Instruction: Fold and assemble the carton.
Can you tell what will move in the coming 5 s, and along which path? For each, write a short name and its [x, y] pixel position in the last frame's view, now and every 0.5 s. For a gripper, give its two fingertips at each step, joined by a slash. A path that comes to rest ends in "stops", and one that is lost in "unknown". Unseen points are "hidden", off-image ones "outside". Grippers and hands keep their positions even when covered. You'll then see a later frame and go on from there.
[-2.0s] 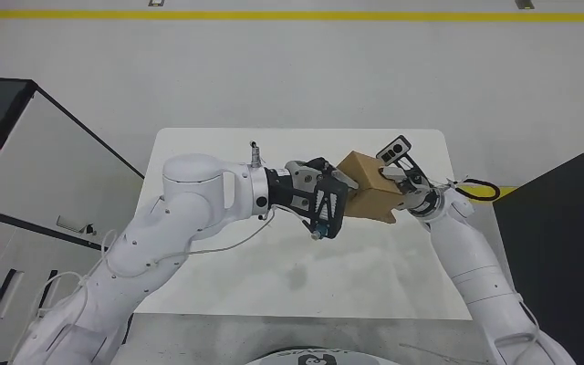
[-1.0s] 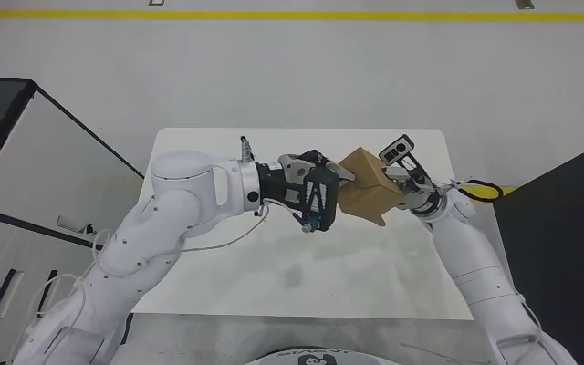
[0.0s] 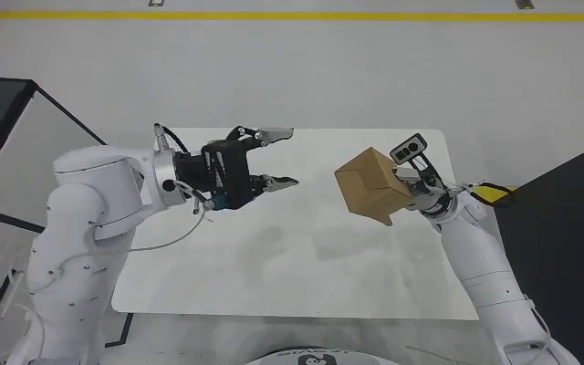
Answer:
brown cardboard carton: [373, 185] [373, 185] [363, 184] [355, 185] [364, 169] [356, 155] [358, 152] [346, 164] [335, 175] [330, 183] [329, 183]
robot's left gripper: [289, 122]/[297, 184] [220, 106]/[250, 202] [206, 105]/[238, 204] stops
robot's right gripper: [389, 176]/[388, 176] [389, 176]/[388, 176] [378, 175]/[378, 176] [350, 189]/[349, 189] [350, 180]/[350, 180] [335, 173]/[335, 172] [341, 173]/[341, 173] [331, 181]/[331, 180] [324, 200]/[325, 200] [321, 204]/[321, 203] [321, 203]/[321, 202]

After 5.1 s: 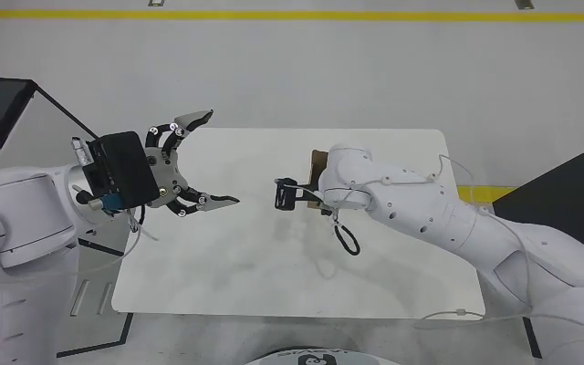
brown cardboard carton: [329, 182] [329, 187] [325, 192] [321, 196] [318, 201] [316, 205] stops
robot's right gripper: [323, 202]/[323, 201] [327, 207]/[327, 206] [324, 209]/[324, 209] [319, 212]/[319, 211] [315, 218]/[315, 217] [315, 222]/[315, 222] [313, 234]/[313, 207] [310, 232]/[317, 179] [306, 230]/[316, 178] [292, 201]/[306, 176] [292, 191]/[305, 174]

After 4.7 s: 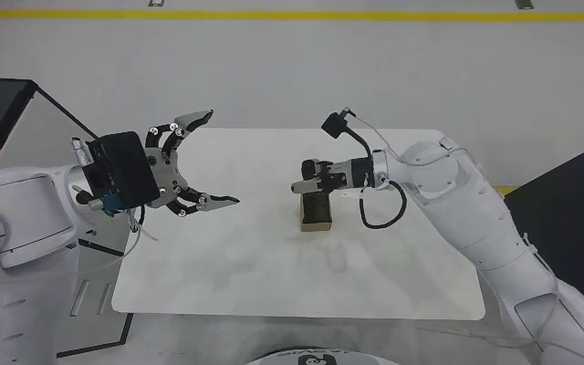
robot's left gripper: [206, 105]/[238, 204] [206, 105]/[238, 204] [206, 105]/[238, 204] [235, 131]/[261, 217] [265, 181]/[267, 187] [273, 194]/[273, 195] [278, 208]/[278, 208] [281, 208]/[281, 208] [289, 207]/[290, 207] [298, 208]/[299, 208] [305, 211]/[305, 211]
robot's right gripper: [292, 191]/[305, 173] [309, 177]/[317, 172] [345, 172]/[342, 177] [345, 172]/[342, 177] [350, 174]/[345, 178] [353, 176]/[351, 180] [341, 186]/[341, 186] [340, 191]/[340, 191] [338, 200]/[338, 200] [332, 200]/[332, 200] [324, 201]/[324, 201]

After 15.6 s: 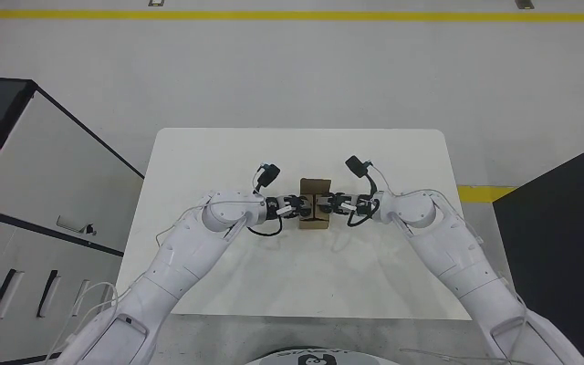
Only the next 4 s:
robot's left gripper: [311, 206]/[311, 206] [312, 206]/[312, 206] [312, 207]/[312, 206] [312, 206]/[312, 206] [300, 212]/[321, 202] [294, 219]/[320, 209] [299, 229]/[323, 220] [305, 232]/[327, 221] [298, 221]/[320, 208]
robot's right gripper: [317, 203]/[318, 203] [318, 203]/[318, 203] [317, 203]/[317, 204] [317, 202]/[317, 202] [328, 194]/[338, 205] [344, 183]/[345, 200] [353, 165]/[348, 185] [333, 151]/[333, 174] [325, 155]/[325, 178]

